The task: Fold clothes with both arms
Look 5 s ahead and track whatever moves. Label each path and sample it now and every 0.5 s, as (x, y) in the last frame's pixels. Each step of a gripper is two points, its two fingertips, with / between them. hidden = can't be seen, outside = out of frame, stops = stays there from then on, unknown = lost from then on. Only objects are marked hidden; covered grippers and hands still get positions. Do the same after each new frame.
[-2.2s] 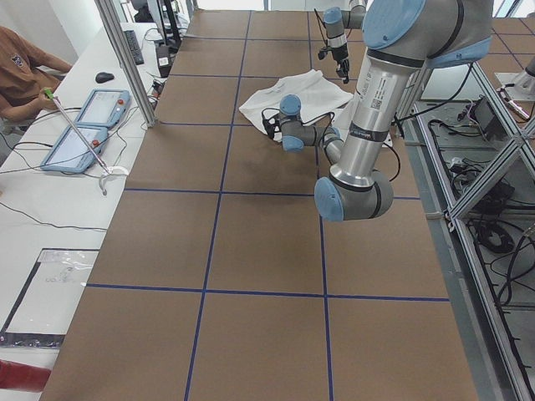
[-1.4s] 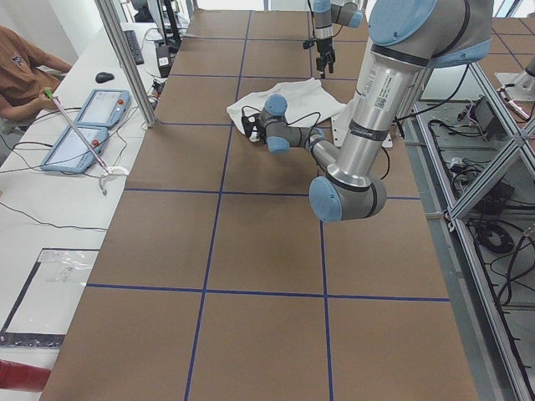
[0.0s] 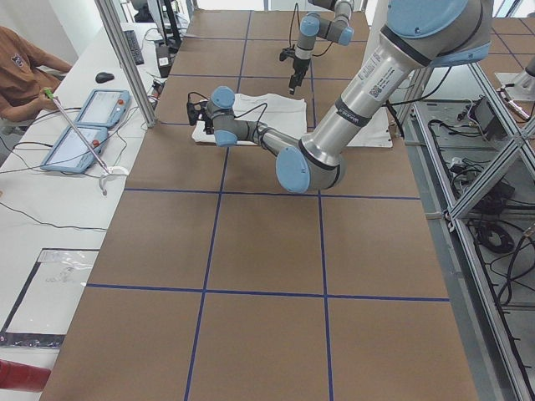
robot's left gripper: (205, 131)/(203, 119) (209, 134)/(207, 122) (210, 139)/(208, 127) (212, 142)/(210, 130) stops
robot's right gripper: (292, 94)/(298, 86) (299, 103)/(298, 92) (301, 108)/(296, 95) (302, 110)/(296, 97) (302, 109)/(295, 95) (298, 99)/(291, 85) (301, 88)/(294, 75) (296, 96)/(298, 83) (294, 105)/(306, 99) (298, 106)/(311, 103) (299, 107)/(310, 104)

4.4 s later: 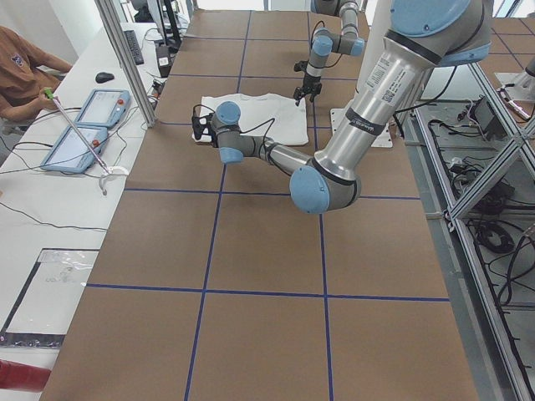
robot's left gripper: (212, 142)/(210, 130) (212, 143)/(210, 131) (212, 144)/(210, 132) (229, 138)/(225, 126) (267, 141)/(263, 130) (296, 143)/(290, 133) (304, 147)/(298, 139) (305, 144)/(303, 140) (307, 138)/(307, 138) (314, 128)/(314, 128) (323, 117)/(323, 117)
robot's right gripper: (297, 106)/(310, 102) (299, 107)/(311, 104) (297, 106)/(307, 104) (298, 104)/(298, 104) (295, 102)/(295, 102) (295, 100)/(295, 100) (295, 100)/(295, 100) (295, 100)/(295, 100) (295, 100)/(295, 100) (300, 98)/(300, 98) (312, 93)/(313, 92)

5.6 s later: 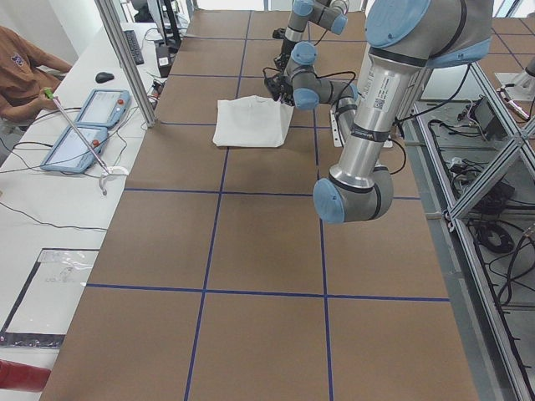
robot's left gripper: (282, 102)/(282, 102) (248, 115)/(248, 115) (233, 123)/(233, 123) (222, 132)/(221, 128) (206, 142)/(204, 130) (203, 156)/(205, 145) (187, 190)/(194, 178) (171, 232)/(183, 218) (179, 252)/(196, 230) (183, 264)/(200, 238) (178, 265)/(196, 238)
robot's right gripper: (281, 79)/(282, 79) (258, 83)/(258, 83) (243, 93)/(243, 93) (231, 98)/(233, 97) (219, 84)/(228, 78) (224, 62)/(231, 54) (236, 30)/(237, 23) (249, 9)/(247, 2) (252, 5)/outside (252, 9)/(249, 2) (252, 10)/(249, 3)

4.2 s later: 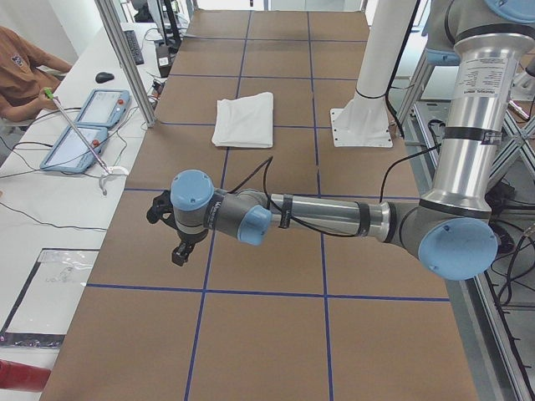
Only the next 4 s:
robot's left gripper: (184, 259)/(202, 233) (180, 268)/(197, 241) (178, 264)/(195, 238) (178, 263)/(195, 237) (177, 260)/(195, 234) (178, 259)/(196, 234) (177, 252)/(196, 227) (177, 247)/(196, 222) (178, 245)/(197, 221)

